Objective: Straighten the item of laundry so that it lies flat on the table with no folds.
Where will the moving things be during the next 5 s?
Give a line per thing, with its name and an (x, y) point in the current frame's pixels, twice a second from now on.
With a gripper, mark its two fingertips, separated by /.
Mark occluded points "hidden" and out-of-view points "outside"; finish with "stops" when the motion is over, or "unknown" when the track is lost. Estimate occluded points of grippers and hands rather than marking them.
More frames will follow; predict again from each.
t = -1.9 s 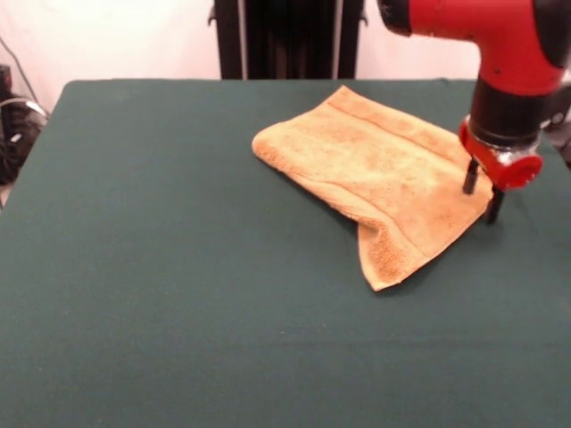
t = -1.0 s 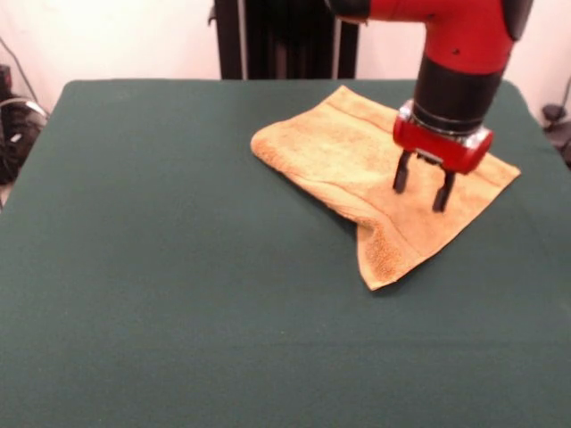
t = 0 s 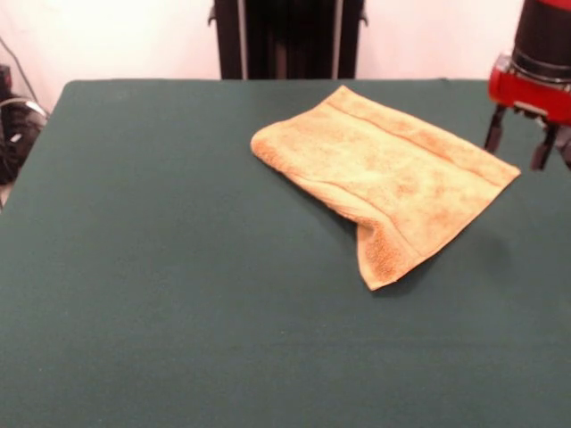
gripper: (530, 168)/(495, 155) (518, 178)/(486, 164) (516, 182)/(486, 168) (525, 183)/(496, 168) (523, 186)/(495, 171) (519, 184)/(499, 174) (513, 180)/(513, 180) (513, 181)/(513, 181) (513, 181)/(513, 181) (513, 179)/(513, 179) (507, 166)/(507, 166)

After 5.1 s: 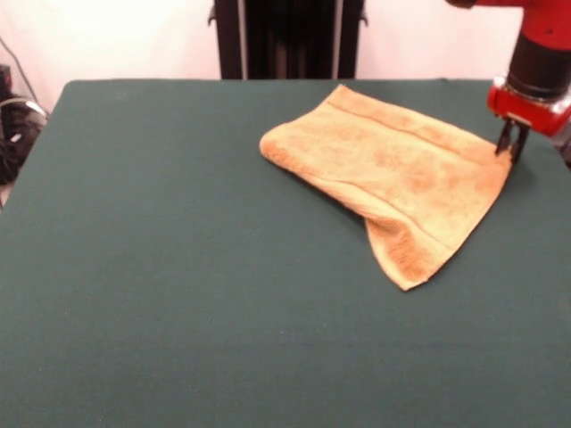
orange towel: (397, 170) (404, 167) (408, 166) (439, 158) (476, 144) (475, 144) (476, 142) (479, 138) (480, 137) (475, 144) (475, 144)
gripper: (505, 161)/(505, 161) (506, 151)/(506, 151) (508, 151)/(508, 151) (543, 141)/(543, 141) (563, 126)/(562, 126) (545, 144)/(526, 130) (547, 147)/(528, 133) (549, 117)/(528, 104) (539, 95)/(521, 79) (561, 80)/(543, 65) outside/(557, 45)

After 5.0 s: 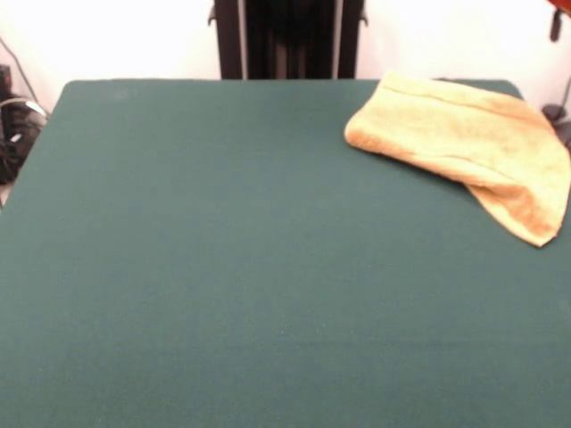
gripper: outside/(560, 47) (529, 35)/(506, 22) (514, 83)/(494, 68) (509, 141)/(499, 124) (483, 179)/(476, 159) (481, 186)/(474, 161) (524, 202)/(511, 175) outside/(569, 189) (565, 231)/(551, 203) (535, 243)/(523, 215) (553, 255)/(539, 227)

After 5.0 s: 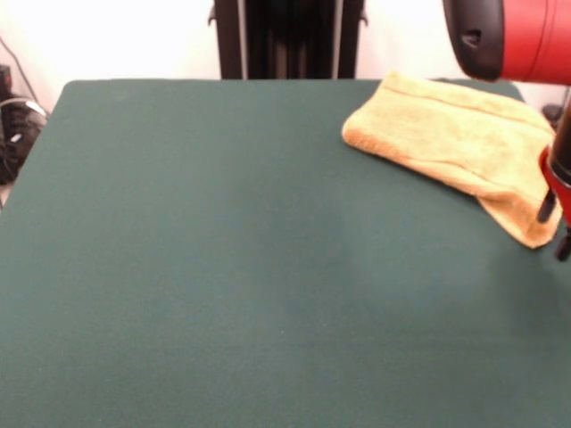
gripper: (554, 256)/(541, 227) outside/(563, 237) outside/(560, 238) outside/(568, 222) outside outside outside outside outside outside/(563, 194) outside/(557, 199)

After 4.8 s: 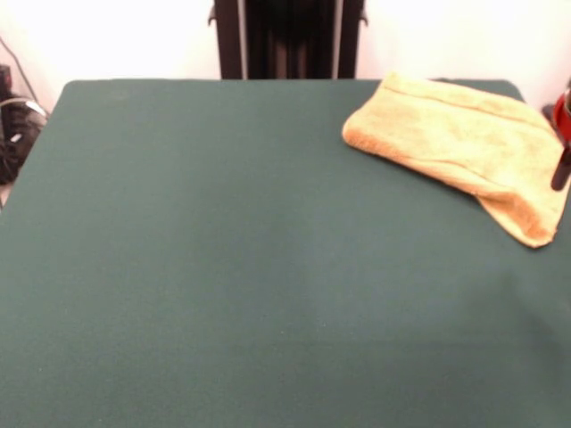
gripper: outside/(559, 195) outside/(554, 212) (541, 278)/(525, 250) (512, 302)/(498, 274) (515, 303)/(502, 275) (518, 302)/(505, 274) (520, 301)/(506, 273) (536, 277)/(521, 250) (543, 252)/(528, 225) (532, 249)/(519, 222) (524, 244)/(512, 217)

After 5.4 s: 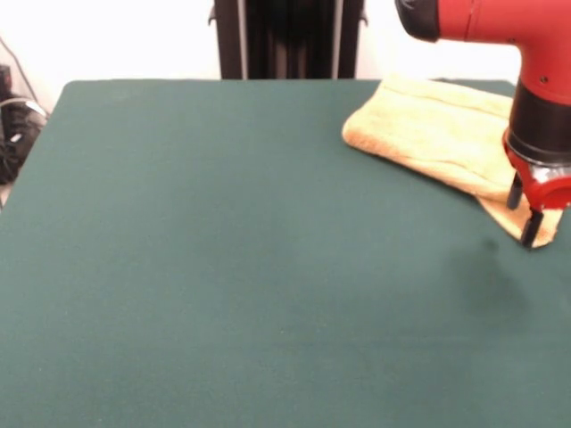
gripper: (523, 240)/(512, 214) (535, 239)/(524, 213) (539, 242)/(528, 215) (526, 266)/(516, 241) (527, 267)/(517, 241) (525, 251)/(524, 248) (525, 250)/(525, 250) (517, 244)/(517, 244) (472, 202)/(472, 202) (440, 199)/(440, 199) (485, 227)/(473, 200)

